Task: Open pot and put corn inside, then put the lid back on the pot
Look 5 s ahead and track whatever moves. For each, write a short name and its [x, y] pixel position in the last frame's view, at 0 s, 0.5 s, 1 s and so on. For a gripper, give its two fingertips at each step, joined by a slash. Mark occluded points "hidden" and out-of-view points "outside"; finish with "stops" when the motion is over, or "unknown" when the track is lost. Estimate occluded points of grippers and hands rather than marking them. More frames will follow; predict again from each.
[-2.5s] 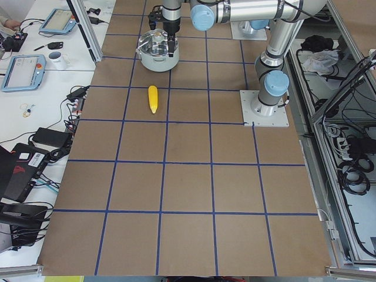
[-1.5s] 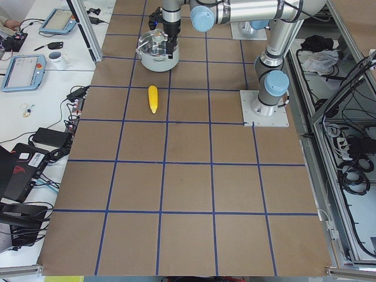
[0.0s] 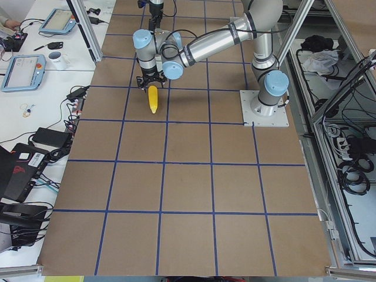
yellow corn cob: [153, 99] [153, 99] [153, 99] [153, 99] [153, 89] [153, 76] [153, 63] [154, 46] [156, 42] [157, 44] [157, 46]
robot's left gripper: [147, 92]/[162, 88] [146, 96]/[160, 92] [146, 98]/[161, 94] [149, 101]/[163, 97] [152, 101]/[159, 99] [150, 93]/[157, 92] [149, 65]/[156, 65] [150, 44]/[156, 45] [151, 41]/[156, 41] [153, 43]/[158, 43] [151, 41]/[160, 41]
robot's right gripper: [152, 36]/[157, 29] [154, 40]/[158, 33] [155, 40]/[158, 36] [154, 35]/[157, 31] [159, 16]/[161, 12] outside outside stops

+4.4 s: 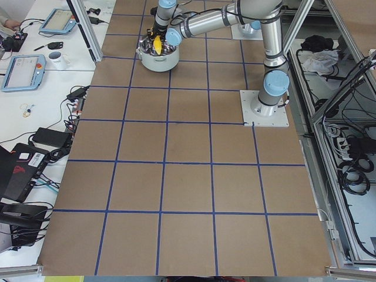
glass pot lid: hidden hidden hidden hidden hidden [160, 23] [159, 31] [159, 38] [158, 40] stops
robot's left gripper: [153, 43]/[158, 43] [151, 42]/[159, 42] [150, 36]/[164, 34] [149, 33]/[163, 29] [152, 38]/[162, 29] [164, 45]/[168, 33] [170, 51]/[171, 39] [175, 52]/[176, 40] stops
robot's right gripper: outside outside outside outside outside [158, 20]/[159, 16] [157, 31]/[158, 27] [157, 36]/[158, 32] [156, 38]/[157, 34] stops

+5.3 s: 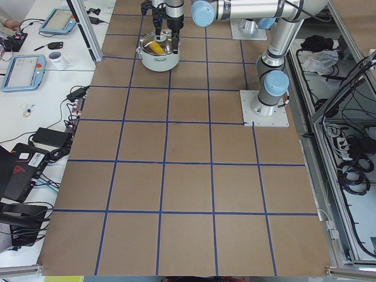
robot's right gripper: [158, 41]/[158, 36] [156, 40]/[157, 36] [156, 40]/[157, 36] [157, 41]/[157, 36] [157, 41]/[157, 36] [157, 41]/[157, 34] [157, 41]/[157, 36] [157, 41]/[157, 36] [156, 40]/[157, 35] [156, 30]/[158, 22] [166, 4]/outside

